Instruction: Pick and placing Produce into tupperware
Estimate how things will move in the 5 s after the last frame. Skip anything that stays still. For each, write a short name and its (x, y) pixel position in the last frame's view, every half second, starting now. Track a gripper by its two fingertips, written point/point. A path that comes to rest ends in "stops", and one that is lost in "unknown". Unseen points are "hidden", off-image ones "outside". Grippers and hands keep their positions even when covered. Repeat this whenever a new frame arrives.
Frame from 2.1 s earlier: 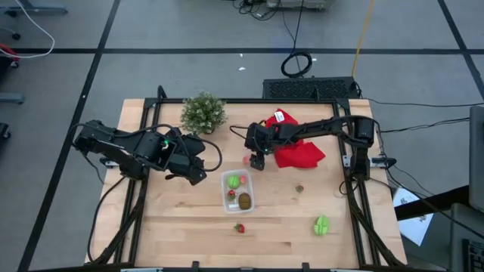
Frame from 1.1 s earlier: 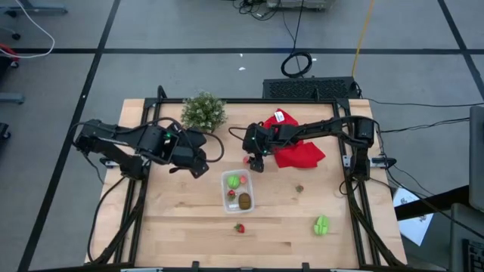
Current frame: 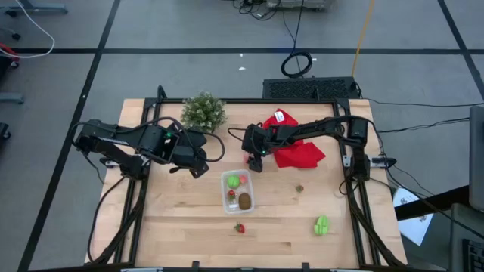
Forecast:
pink peach: (247, 158) (247, 157) (248, 155) (247, 153) (245, 161) (245, 185) stops
robot's left gripper: (196, 141)/(204, 153) (196, 141)/(204, 153) (197, 141)/(205, 154) (198, 141)/(205, 154) (199, 141)/(206, 154) (199, 141)/(207, 154) (201, 141)/(208, 154) (201, 141)/(209, 154) (201, 141)/(209, 154) (202, 141)/(209, 154) (202, 155)/(209, 167)
robot's right gripper: (246, 162)/(248, 154) (246, 161)/(247, 153) (247, 157)/(247, 152) (246, 154)/(246, 149) (244, 164)/(244, 159) (244, 191)/(243, 185) (243, 188)/(242, 182) (242, 188)/(241, 182) (241, 190)/(240, 179) (246, 186)/(243, 173) (297, 190)/(302, 179)

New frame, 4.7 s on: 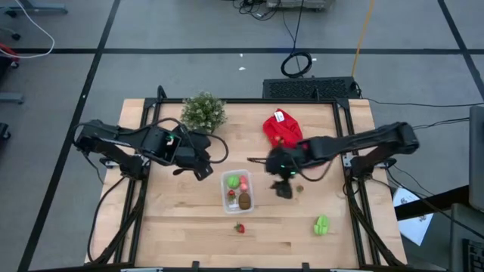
robot's left gripper: (202, 144)/(209, 157) (205, 157)/(212, 170) stops
robot's right gripper: (272, 187)/(272, 175) (300, 190)/(305, 181) (299, 192)/(305, 184) (291, 193)/(295, 185) (295, 193)/(299, 185) (294, 191)/(297, 185) (295, 193)/(299, 187) (296, 192)/(299, 187) (290, 192)/(292, 188) (273, 192)/(274, 189) (283, 190)/(284, 187)

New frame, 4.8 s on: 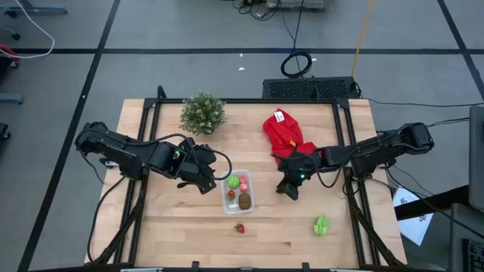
leafy dark strawberry: hidden hidden (281, 192) hidden hidden hidden hidden hidden hidden hidden (243, 192)
robot's left gripper: (208, 157)/(215, 170) (209, 157)/(215, 170) (209, 157)/(215, 170) (209, 157)/(215, 170) (209, 157)/(216, 170) (209, 157)/(215, 170) (209, 157)/(215, 170) (209, 157)/(215, 170) (209, 156)/(215, 169) (210, 146)/(216, 159) (209, 145)/(215, 158)
robot's right gripper: (277, 192)/(277, 188) (282, 190)/(284, 185) (278, 195)/(281, 188) (279, 195)/(282, 189) (284, 193)/(288, 187) (288, 192)/(290, 188) (287, 191)/(289, 189) (280, 191)/(282, 188) (263, 187)/(264, 184) (248, 192)/(248, 189) (241, 194)/(241, 190)

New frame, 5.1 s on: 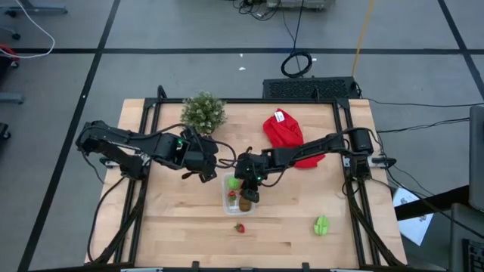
robot's left gripper: (209, 145)/(214, 158) (208, 145)/(214, 158) (207, 144)/(213, 157) (224, 191)/(228, 205) (237, 224)/(240, 237) (237, 220)/(242, 233) (238, 220)/(243, 232) (236, 223)/(242, 235) (238, 226)/(241, 233) (239, 232)/(241, 238) (237, 213)/(240, 219)
robot's right gripper: (241, 193)/(241, 190) (241, 194)/(240, 187) (242, 186)/(241, 178) (282, 164)/(284, 156) (284, 156)/(286, 147) (283, 154)/(285, 146) (280, 154)/(281, 145) stops

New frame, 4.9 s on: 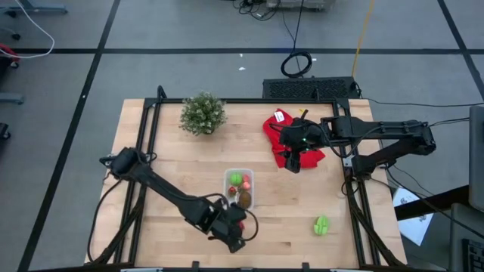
red strawberry: (240, 224) hidden hidden hidden hidden hidden hidden (235, 199) stops
robot's left gripper: (239, 223)/(242, 229) (232, 194)/(234, 200) (231, 197)/(233, 202) (232, 195)/(235, 200) (233, 195)/(235, 201) (232, 191)/(237, 202) (233, 189)/(238, 200) (206, 192)/(213, 203) (204, 191)/(211, 202) (206, 189)/(213, 200) (207, 187)/(213, 199)
robot's right gripper: (277, 153)/(279, 144) (277, 153)/(279, 144) (277, 153)/(279, 144) (277, 154)/(279, 145) (277, 154)/(279, 145) (277, 154)/(279, 145) (277, 154)/(279, 145) (274, 157)/(277, 149) (318, 202)/(323, 195) (319, 229)/(324, 223) (323, 224)/(330, 221)

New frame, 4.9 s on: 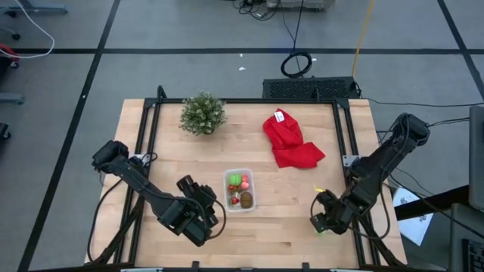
robot's left gripper: (206, 189)/(213, 200) (203, 176)/(209, 187) (201, 178)/(208, 190) (201, 180)/(208, 191) (201, 180)/(208, 191) (202, 179)/(208, 190) (198, 179)/(204, 190) (198, 179)/(204, 190) (198, 179)/(205, 190) (198, 179)/(205, 190) (194, 175)/(200, 185)
robot's right gripper: (321, 226)/(328, 222) (325, 223)/(334, 222) (323, 229)/(331, 226) (316, 241)/(322, 239) (306, 244)/(313, 245) (322, 228)/(330, 228) (315, 247)/(323, 247) (328, 236)/(334, 235) (310, 227)/(314, 227) (320, 222)/(324, 222) (312, 212)/(317, 213)

